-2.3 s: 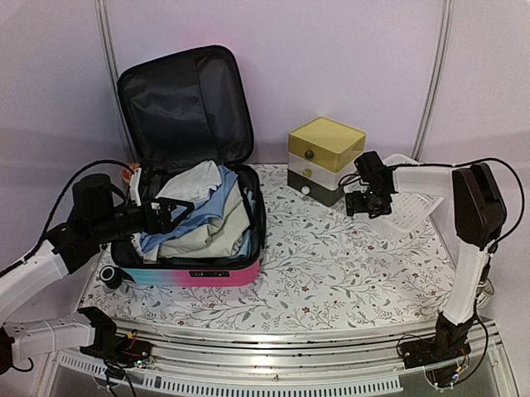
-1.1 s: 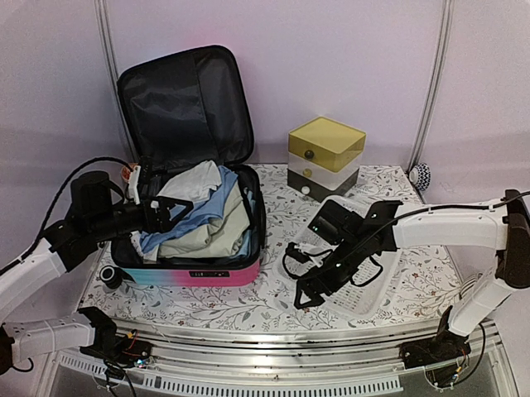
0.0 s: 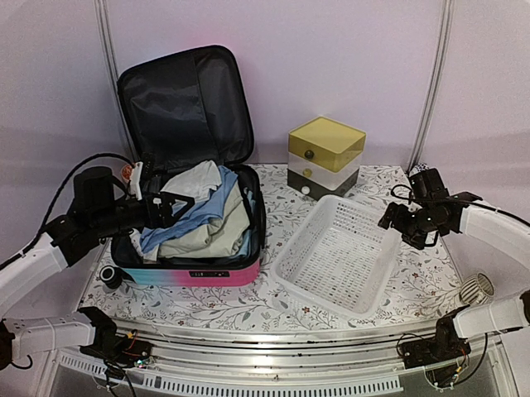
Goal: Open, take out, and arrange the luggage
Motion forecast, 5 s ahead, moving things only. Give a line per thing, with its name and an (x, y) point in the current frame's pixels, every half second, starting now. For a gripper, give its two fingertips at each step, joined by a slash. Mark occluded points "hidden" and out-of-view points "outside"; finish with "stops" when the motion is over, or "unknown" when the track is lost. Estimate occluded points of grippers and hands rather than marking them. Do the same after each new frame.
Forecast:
white plastic basket: (339, 256) (325, 253) (315, 251) stops
robot's left gripper: (175, 200)/(194, 201) (174, 201)/(193, 202) (174, 202)/(193, 203) (168, 202)/(190, 202) (162, 197)/(187, 200) (166, 192)/(195, 197) (177, 192)/(200, 198) (181, 189)/(207, 200) (187, 193)/(195, 195) (189, 187)/(191, 188) (188, 185)/(195, 188)
robot's right gripper: (379, 224)/(403, 239) (350, 197)/(369, 213) (359, 202)/(381, 216) (337, 210)/(358, 222) (349, 198)/(373, 208) (351, 195)/(376, 204) (348, 200)/(373, 208) stops

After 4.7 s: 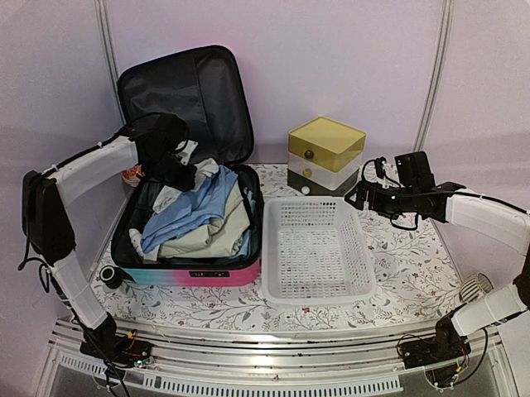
robot's left gripper: (188, 185)/(193, 187) (189, 185)/(197, 187) (186, 184)/(201, 189) (193, 187)/(194, 187) (191, 179)/(191, 179) (185, 177)/(198, 181) (185, 186)/(211, 195) (182, 188)/(208, 204) (179, 179)/(196, 189) (179, 178)/(195, 186) (176, 174)/(195, 182)

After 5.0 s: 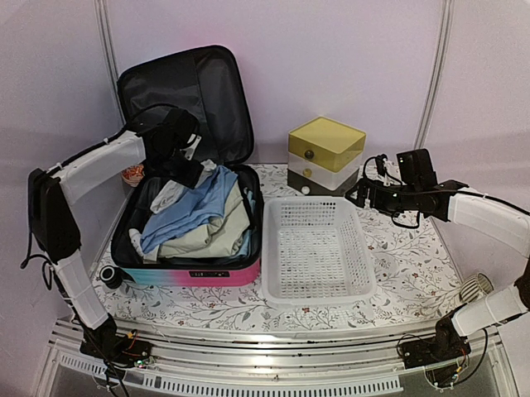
white garment: (181, 184) (181, 184) (179, 181) (187, 181) (214, 199) (230, 203) (245, 208) (260, 218) (267, 224) (272, 228) (277, 231)
robot's left gripper: (176, 174)/(195, 182) (180, 175)/(190, 179) (179, 178)/(181, 178) (190, 170)/(191, 170) (223, 206)/(223, 206) (240, 206)/(241, 206) (252, 209)/(253, 210) (262, 218)/(262, 218) (267, 225)/(268, 226) (272, 236)/(273, 236) (282, 246)/(283, 246)
robot's right gripper: (346, 196)/(370, 204) (346, 196)/(370, 204) (346, 196)/(370, 204) (331, 194)/(352, 204) (288, 195)/(303, 218) (262, 196)/(272, 226) (280, 197)/(283, 230) (290, 197)/(288, 232) (287, 195)/(286, 230) (291, 196)/(290, 230) (296, 221)/(296, 223)

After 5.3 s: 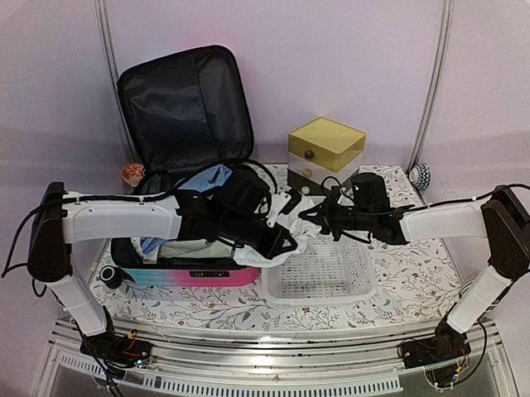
white garment: (280, 233) (289, 237) (299, 243) (304, 252) (310, 254) stops
robot's left gripper: (294, 246)/(295, 246) (305, 253)/(305, 254) (318, 258)/(319, 259) (323, 264)/(324, 264) (320, 260)/(337, 268) (305, 218)/(335, 231) (221, 205)/(255, 215) (170, 204)/(203, 210) (172, 210)/(200, 217) (171, 213)/(201, 224) (161, 208)/(190, 224)
robot's right gripper: (301, 216)/(302, 218) (306, 223)/(308, 224) (316, 226)/(318, 228) (320, 234)/(321, 235) (320, 229)/(331, 233) (330, 212)/(351, 218) (329, 232)/(330, 232) (335, 252)/(337, 251) (339, 243)/(344, 242) (330, 233)/(338, 232) (327, 232)/(335, 232)

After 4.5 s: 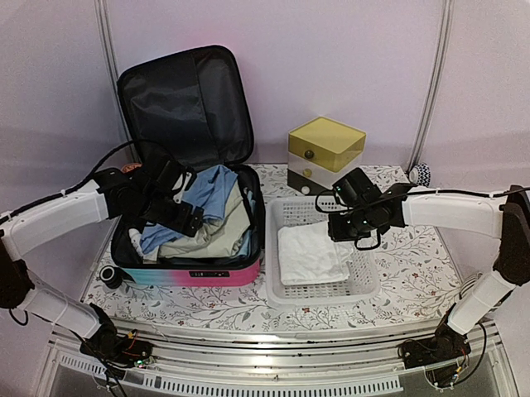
robot's left gripper: (170, 212)/(200, 224) (161, 208)/(191, 225) (176, 218)/(203, 237) (174, 204)/(196, 220) (171, 200)/(192, 213) (171, 202)/(196, 216) (164, 197)/(187, 206) (159, 193)/(181, 198) (172, 197)/(198, 205) (182, 203)/(208, 213) (178, 197)/(197, 203)

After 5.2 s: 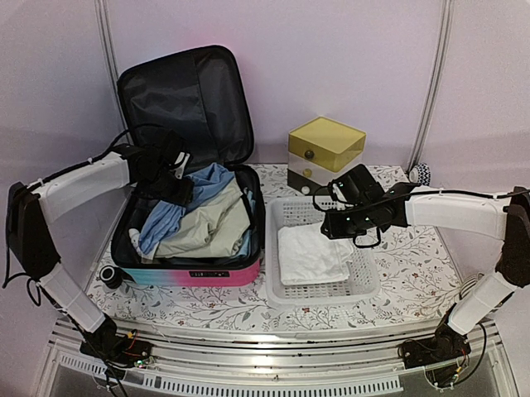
light blue garment: (182, 202) (180, 201) (180, 201) (181, 201) (199, 219) (212, 225) (221, 228) (223, 229) (228, 231) (232, 235) (245, 239)
robot's left gripper: (173, 195)/(190, 199) (172, 193)/(184, 196) (182, 194)/(182, 194) (193, 191)/(193, 191) (218, 214)/(218, 214) (232, 230)/(232, 230) (237, 233)/(237, 233) (238, 234)/(238, 234) (243, 238)/(243, 239) (253, 246)/(253, 246) (274, 251)/(274, 251)
robot's right gripper: (322, 230)/(331, 230) (323, 228)/(332, 227) (323, 228)/(332, 227) (310, 220)/(326, 221) (288, 206)/(312, 217) (281, 200)/(303, 221) (280, 196)/(301, 219) (316, 177)/(332, 202) (273, 197)/(287, 228) (262, 198)/(272, 228) (279, 210)/(279, 212)

